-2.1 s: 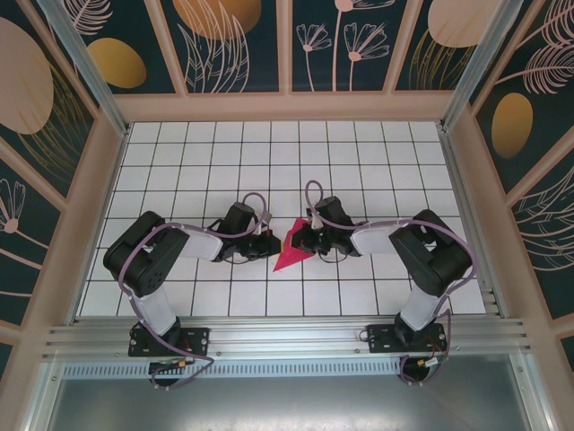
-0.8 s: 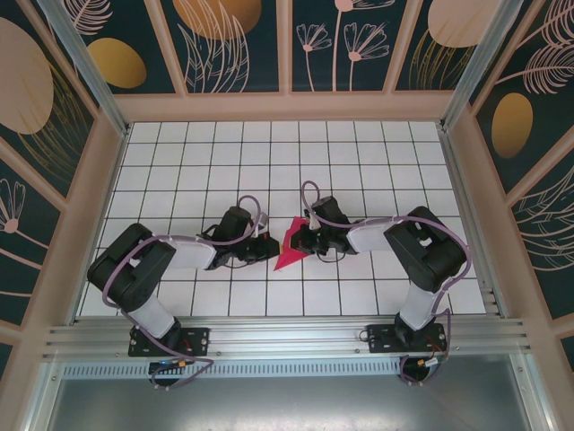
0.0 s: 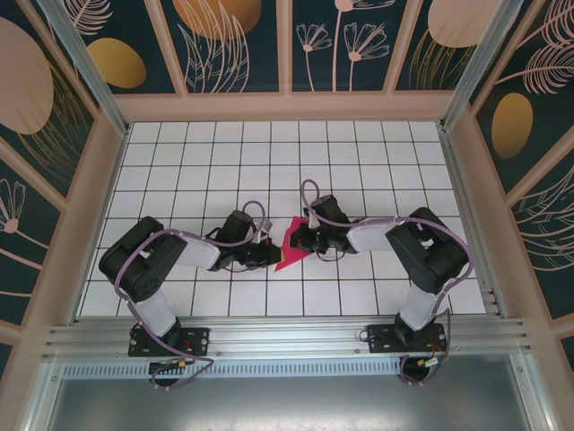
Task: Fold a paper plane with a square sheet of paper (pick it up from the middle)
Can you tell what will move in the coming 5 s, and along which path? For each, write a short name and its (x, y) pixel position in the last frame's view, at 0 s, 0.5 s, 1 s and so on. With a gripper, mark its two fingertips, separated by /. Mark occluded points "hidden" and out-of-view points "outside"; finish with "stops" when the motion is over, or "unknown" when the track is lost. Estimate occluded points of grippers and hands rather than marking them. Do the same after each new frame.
red folded paper: (295, 242) (295, 242) (296, 242) (302, 237) (309, 230) stops
robot's left gripper: (283, 260)/(283, 260) (283, 260)/(283, 260) (283, 261)/(283, 261) (283, 261)/(283, 261) (280, 260)/(280, 260) (295, 245)/(295, 245) (297, 249)/(297, 249) (294, 254)/(295, 254) stops
robot's right gripper: (290, 244)/(290, 244) (287, 249)/(287, 249) (298, 238)/(299, 238) (309, 228)/(309, 228) (314, 223)/(314, 223) (314, 223)/(314, 223) (313, 223)/(313, 223) (312, 223)/(312, 223) (300, 225)/(301, 226) (296, 236)/(296, 236) (302, 230)/(303, 230)

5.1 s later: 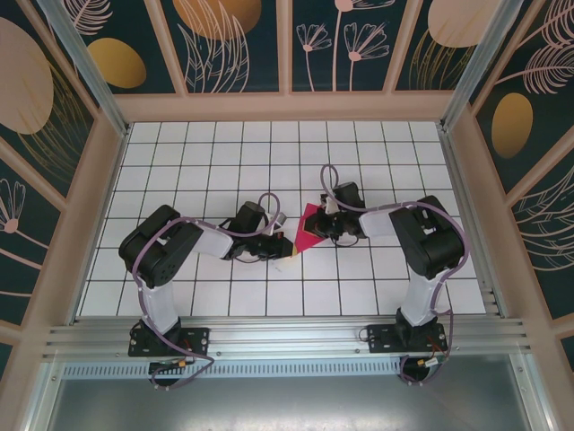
robot's left gripper: (294, 255)/(294, 255) (294, 255)/(294, 255) (289, 254)/(289, 254) (296, 237)/(297, 237) (294, 241)/(295, 241) stops
robot's right gripper: (303, 228)/(304, 229) (310, 217)/(311, 218) (310, 217)/(310, 217) (302, 224)/(303, 225) (302, 225)/(303, 225) (310, 220)/(311, 220) (311, 217)/(312, 217) (313, 212)/(314, 213) (315, 208)/(316, 209) (318, 202)/(320, 203) (321, 199)/(323, 200)

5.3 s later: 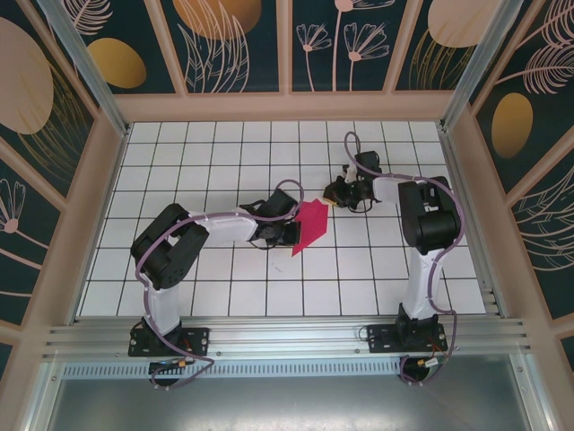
red folded paper: (310, 224) (310, 229) (310, 233) (310, 235) (310, 237) (311, 238) (312, 241) (313, 242) (317, 228) (317, 225) (307, 238)
robot's left gripper: (294, 243)/(295, 243) (295, 245)/(295, 245) (295, 249)/(296, 249) (296, 252)/(297, 252) (296, 254)/(297, 254) (296, 255)/(297, 255) (298, 258)/(299, 258) (300, 262)/(300, 262) (293, 260)/(300, 258) (255, 234)/(266, 230) (221, 233)/(233, 227)
robot's right gripper: (324, 197)/(326, 199) (328, 209)/(335, 213) (323, 234)/(330, 238) (319, 233)/(326, 238) (321, 232)/(328, 237) (322, 240)/(329, 245) (319, 236)/(325, 241) (312, 238)/(317, 242) (314, 231)/(314, 231) (324, 200)/(324, 200) (297, 229)/(300, 227)

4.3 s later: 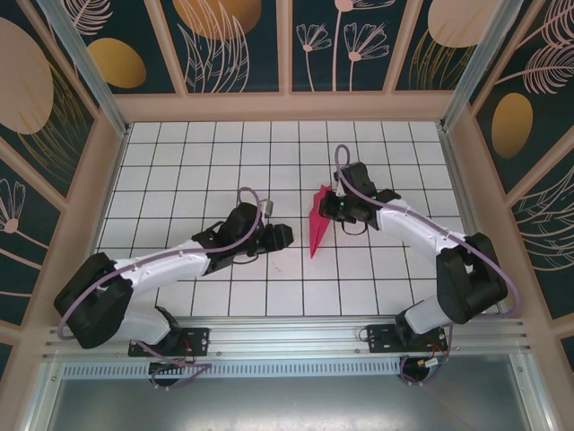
red folded paper: (319, 219) (313, 233) (291, 244) (284, 246) (284, 246) (284, 246) (284, 246) (286, 246) stops
robot's left gripper: (283, 238)/(293, 235) (232, 232)/(245, 226) (211, 241)/(223, 235) (230, 259)/(241, 254) (256, 258)/(265, 254) (262, 254)/(271, 250) (263, 256)/(272, 251) (264, 261)/(274, 256) (272, 257)/(281, 251) (278, 253)/(285, 248) (284, 250)/(284, 250)
robot's right gripper: (322, 210)/(322, 210) (315, 217)/(316, 217) (275, 243)/(285, 238) (282, 243)/(294, 240) (298, 244)/(299, 244) (297, 250)/(299, 250) (299, 252)/(300, 252) (304, 252)/(305, 252) (304, 252)/(305, 252) (304, 252)/(306, 252) (305, 245)/(311, 245)

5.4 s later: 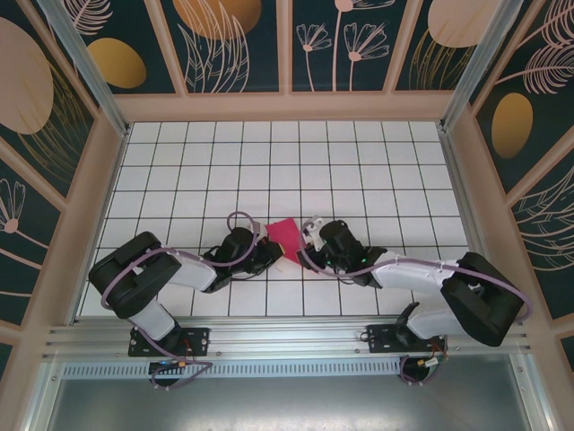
robot's left gripper: (283, 252)/(284, 251) (285, 250)/(285, 249) (285, 249)/(285, 249) (285, 250)/(285, 249) (285, 249)/(285, 249) (276, 247)/(282, 241) (253, 248)/(262, 240) (265, 251)/(274, 244) (260, 245)/(269, 238) (260, 247)/(268, 241) (278, 242)/(284, 237)
robot's right gripper: (300, 251)/(309, 245) (296, 260)/(303, 249) (294, 259)/(300, 248) (292, 262)/(302, 246) (296, 254)/(300, 248) (294, 252)/(295, 250) (284, 259)/(286, 257) (288, 262)/(290, 261) (289, 262)/(291, 262) (286, 259)/(287, 259) (285, 258)/(287, 258)

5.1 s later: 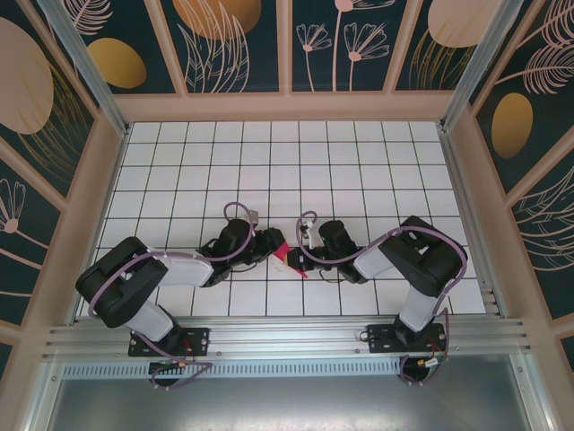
robot's right gripper: (285, 258)/(287, 258) (287, 259)/(292, 258) (293, 261)/(298, 260) (297, 260)/(297, 260) (296, 261)/(296, 261) (293, 261)/(294, 261) (292, 260)/(292, 260) (294, 258)/(300, 260) (298, 258)/(307, 258) stops

